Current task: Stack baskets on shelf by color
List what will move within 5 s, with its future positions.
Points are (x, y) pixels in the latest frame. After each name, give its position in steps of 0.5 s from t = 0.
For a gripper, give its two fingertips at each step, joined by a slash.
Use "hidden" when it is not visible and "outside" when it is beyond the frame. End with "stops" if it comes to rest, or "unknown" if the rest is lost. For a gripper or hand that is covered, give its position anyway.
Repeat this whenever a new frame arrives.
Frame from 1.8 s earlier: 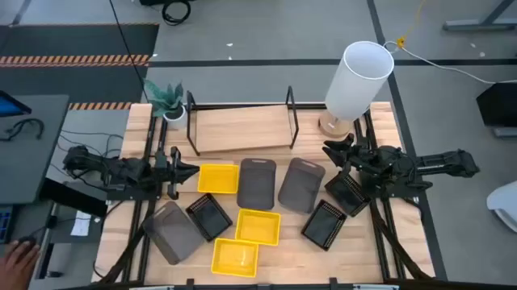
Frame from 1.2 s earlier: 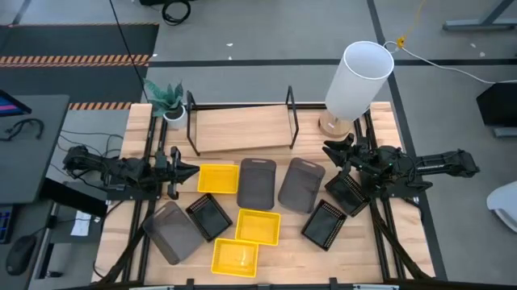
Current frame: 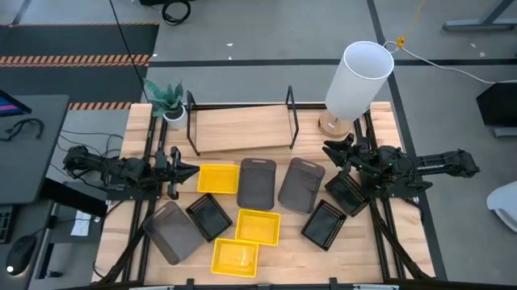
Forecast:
robot's right gripper: (322, 147)/(323, 141) (322, 147)/(323, 141) (322, 147)/(323, 141) (322, 146)/(324, 141) (325, 145)/(326, 139) (313, 159)/(314, 153) (297, 186)/(299, 178) (287, 198)/(290, 190) (287, 208)/(290, 201) (290, 211)/(293, 203) (292, 212)/(295, 206)

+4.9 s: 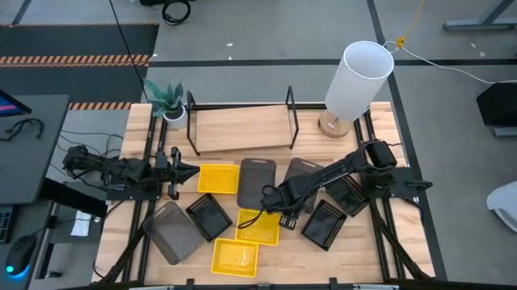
gray basket: (301, 185) (302, 184) (303, 182) (298, 177) (287, 170) (266, 166) (255, 171) (259, 175) (260, 177) (260, 179) (261, 181)
robot's right gripper: (292, 213)/(295, 206) (293, 211)/(294, 209) (296, 210)/(296, 210) (291, 205)/(291, 205) (282, 202)/(282, 202) (263, 199)/(263, 199) (256, 203)/(256, 203) (258, 205)/(258, 205) (261, 205)/(261, 205) (261, 209)/(261, 201) (263, 202)/(263, 191)

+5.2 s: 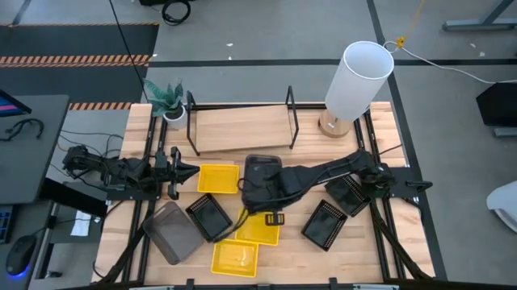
black basket: (348, 193) (348, 193) (348, 193) (348, 193) (348, 193) (349, 194) (350, 196) (350, 196) (344, 201) (324, 216) (324, 231)
robot's right gripper: (268, 201)/(268, 191) (293, 212)/(295, 204) (321, 191)/(326, 185) (330, 183)/(330, 175) (333, 182)/(329, 175) (338, 185)/(334, 180) (338, 184)/(338, 183) (343, 181)/(343, 181) (341, 177)/(341, 177) (329, 205)/(329, 205) (339, 220)/(339, 219)

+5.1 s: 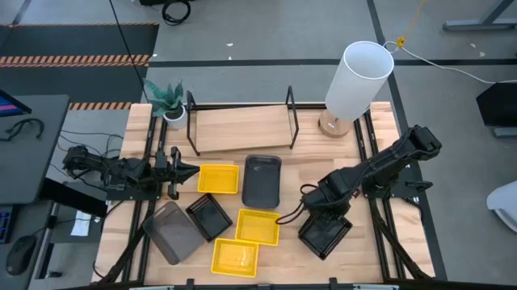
robot's right gripper: (338, 219)/(339, 219) (337, 217)/(337, 217) (333, 221)/(336, 217) (300, 219)/(302, 214) (271, 229)/(272, 222) (237, 232)/(237, 224) (225, 231)/(223, 224) (225, 232)/(222, 225) (228, 230)/(225, 224) (229, 227)/(228, 226) (228, 225)/(228, 225)

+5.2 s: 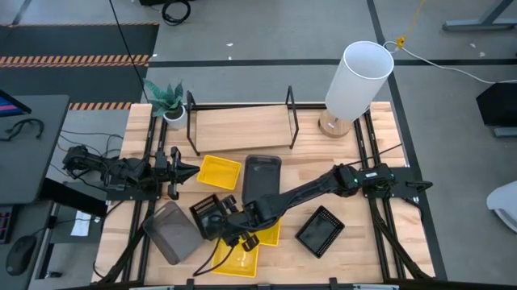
black basket: (211, 217) (214, 213) (236, 218) (272, 230) (299, 240) (309, 241) (313, 233) (319, 223) (323, 224) stops
robot's right gripper: (228, 226)/(228, 226) (230, 224)/(230, 224) (251, 229)/(251, 229) (284, 242)/(284, 242) (306, 252)/(306, 252) (311, 253)/(312, 252) (315, 247)/(315, 246) (320, 240)/(321, 239) (317, 246)/(319, 242) (312, 243)/(316, 237) (310, 246)/(315, 238)

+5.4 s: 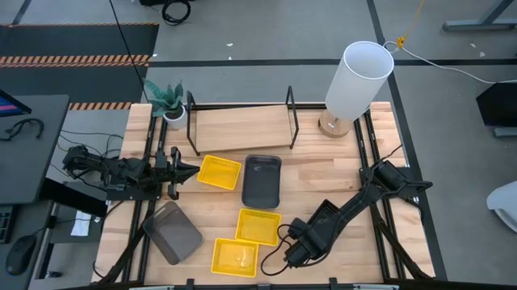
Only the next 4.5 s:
black basket: (323, 226) (320, 219) (317, 211) (308, 201) (291, 180) (275, 151) (275, 142) (275, 133) (276, 129) (279, 130)
black basket: (323, 226) (320, 219) (317, 211) (308, 201) (291, 180) (275, 151) (275, 142) (275, 134) (276, 130) (279, 131)
black basket: (323, 225) (320, 217) (317, 210) (308, 199) (291, 178) (275, 149) (275, 140) (275, 132) (276, 128) (279, 130)
robot's right gripper: (309, 243)/(313, 236) (310, 240)/(311, 239) (307, 232)/(307, 232) (297, 223)/(297, 223) (286, 202)/(286, 201) (277, 171)/(276, 171) (268, 143)/(268, 142) (270, 140)/(270, 139) (275, 144)/(275, 143) (277, 147)/(277, 145)

